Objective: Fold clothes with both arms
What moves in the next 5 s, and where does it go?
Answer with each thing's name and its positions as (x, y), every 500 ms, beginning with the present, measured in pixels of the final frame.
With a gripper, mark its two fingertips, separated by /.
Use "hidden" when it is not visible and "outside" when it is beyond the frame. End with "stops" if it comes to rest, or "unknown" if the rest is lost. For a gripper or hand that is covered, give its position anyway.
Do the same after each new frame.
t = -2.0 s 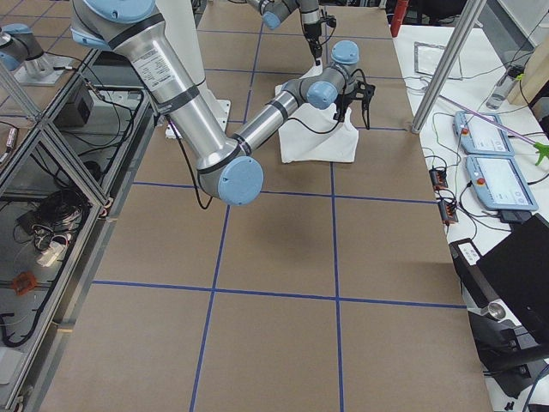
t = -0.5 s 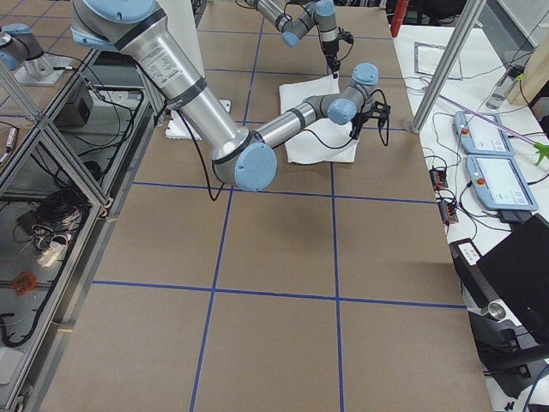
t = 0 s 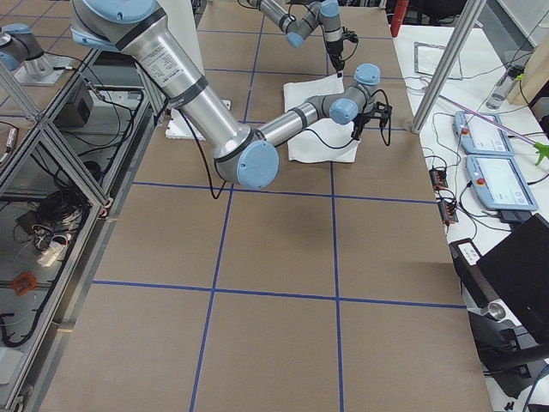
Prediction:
white shirt: (320, 120) (320, 122) (321, 123) (321, 123) (321, 123) (321, 123) (321, 123) (321, 123) (318, 129) (302, 144) (271, 155)
robot's left gripper: (339, 78)/(339, 78) (340, 78)/(340, 78) (341, 74)/(344, 77) (342, 66)/(349, 72) (341, 64)/(348, 69) stops
robot's right gripper: (356, 139)/(356, 139) (358, 132)/(358, 133) (359, 130)/(356, 138) (350, 124)/(345, 143) (318, 138)/(314, 156) (302, 148)/(298, 165) (297, 150)/(294, 163) (294, 153)/(293, 159) (297, 159)/(297, 160) (270, 169)/(270, 170) (221, 160)/(221, 161)

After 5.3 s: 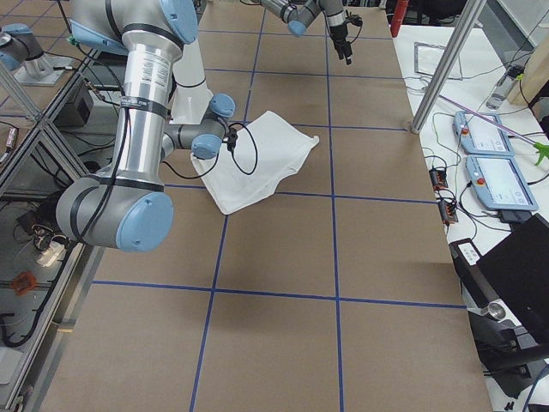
white shirt: (250, 162) (250, 162) (250, 162) (250, 162) (250, 162) (250, 162) (250, 162) (256, 158) (269, 149) (285, 139) (310, 129)
robot's left gripper: (341, 60)/(348, 65) (340, 61)/(347, 66) (311, 81)/(318, 85) (279, 99)/(288, 104) (263, 108)/(272, 114) (264, 111)/(272, 117) (266, 113)/(271, 117) (269, 115)/(269, 116) (284, 108)/(284, 108) (318, 92)/(319, 93) (352, 90)/(353, 90)
robot's right gripper: (197, 155)/(197, 156) (208, 131)/(208, 144) (260, 104)/(258, 127) (278, 99)/(276, 123) (280, 99)/(278, 123) (280, 99)/(278, 122) (280, 99)/(278, 123) (281, 100)/(279, 123) (283, 101)/(281, 124) (289, 105)/(286, 128) (293, 107)/(290, 130)

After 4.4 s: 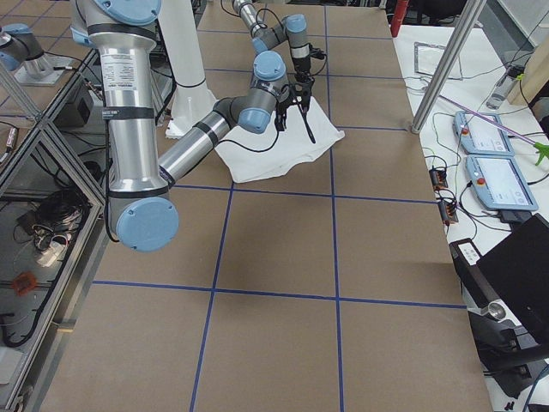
white shirt: (278, 142) (303, 131) (327, 122) stops
robot's left gripper: (309, 96)/(309, 96) (344, 89)/(345, 89) (368, 89)/(368, 90) (374, 87)/(379, 89) (366, 77)/(374, 81) (342, 62)/(348, 67) (322, 63)/(327, 66) (320, 66)/(325, 69) stops
robot's right gripper: (287, 104)/(284, 127) (292, 106)/(289, 129) (293, 109)/(290, 132) (296, 112)/(292, 134) (301, 112)/(299, 133) (292, 112)/(295, 126) (285, 118)/(290, 128) (280, 126)/(286, 135) (276, 129)/(282, 139) (275, 132)/(282, 141) (276, 135)/(283, 144)

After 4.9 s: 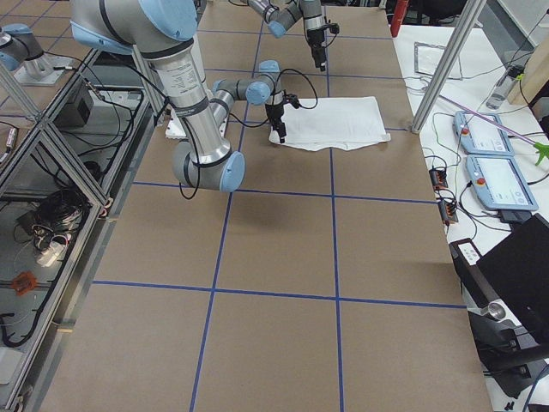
robot's right gripper: (276, 134)/(282, 143) (280, 138)/(286, 147) (275, 148)/(282, 159) (287, 134)/(293, 145) (301, 126)/(308, 137) (297, 131)/(305, 141) (297, 133)/(306, 143) (299, 136)/(307, 146) (298, 139)/(306, 149) (302, 142)/(310, 152) (302, 156)/(311, 167)

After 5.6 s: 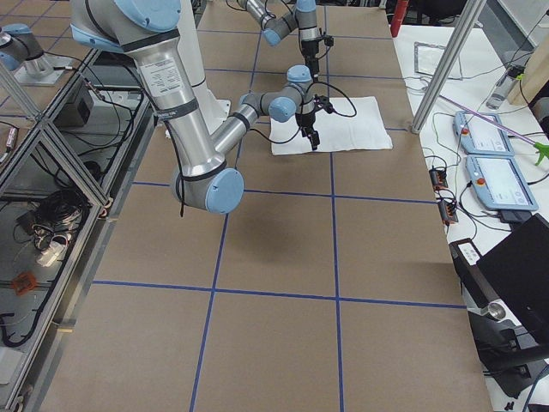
robot's left gripper: (311, 80)/(315, 83) (298, 89)/(302, 94) (283, 95)/(289, 102) (277, 97)/(282, 105) (272, 100)/(276, 107) (272, 101)/(276, 108) (274, 103)/(276, 106) (275, 102)/(275, 102) (274, 98)/(274, 99) stops
robot's right gripper: (305, 138)/(314, 150) (297, 123)/(305, 137) (295, 117)/(300, 133) (295, 115)/(300, 132) (295, 116)/(299, 132) (295, 116)/(299, 132) (295, 117)/(299, 133) (293, 117)/(296, 134) (279, 119)/(274, 134) (272, 127)/(262, 139) (274, 132)/(264, 145)

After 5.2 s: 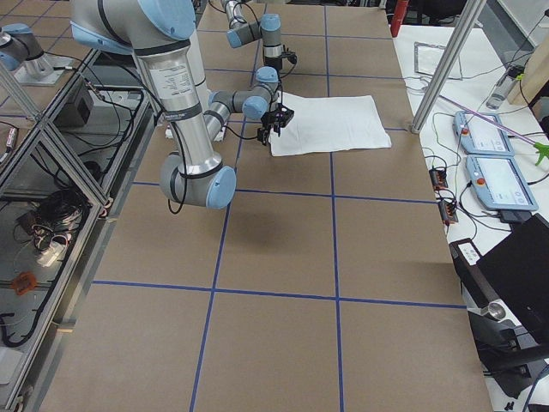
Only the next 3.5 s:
white shirt: (327, 124) (327, 124) (327, 124) (327, 124) (328, 124) (321, 124) (311, 125) (301, 125)
robot's left gripper: (276, 98)/(276, 98) (276, 98)/(276, 98) (276, 98)/(276, 98) (277, 97)/(277, 98) (278, 97)/(278, 98) (278, 97)/(278, 97) (276, 96)/(276, 96) (257, 94)/(257, 94)
robot's right gripper: (275, 133)/(265, 145) (278, 135)/(268, 147) (277, 137)/(267, 149) (276, 139)/(268, 148) (274, 141)/(270, 146) (274, 137)/(273, 138) (272, 130)/(271, 131) (250, 117)/(250, 117)

